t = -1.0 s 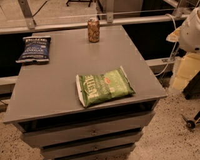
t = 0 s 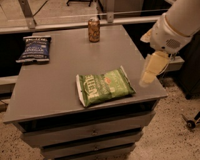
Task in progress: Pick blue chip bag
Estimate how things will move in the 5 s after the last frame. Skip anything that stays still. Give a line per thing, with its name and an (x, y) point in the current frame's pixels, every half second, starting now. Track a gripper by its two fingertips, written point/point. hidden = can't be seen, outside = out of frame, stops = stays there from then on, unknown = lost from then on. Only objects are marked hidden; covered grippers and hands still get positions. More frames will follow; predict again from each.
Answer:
robot gripper: (143, 85)/(141, 39) (123, 77)/(126, 35) (103, 68)/(110, 31) (80, 65)/(94, 30) (60, 62)/(77, 31) (42, 63)/(60, 36) (28, 64)/(47, 39) (27, 64)/(44, 41) (27, 62)/(41, 41) (30, 56)/(40, 42) (34, 49)/(39, 43)

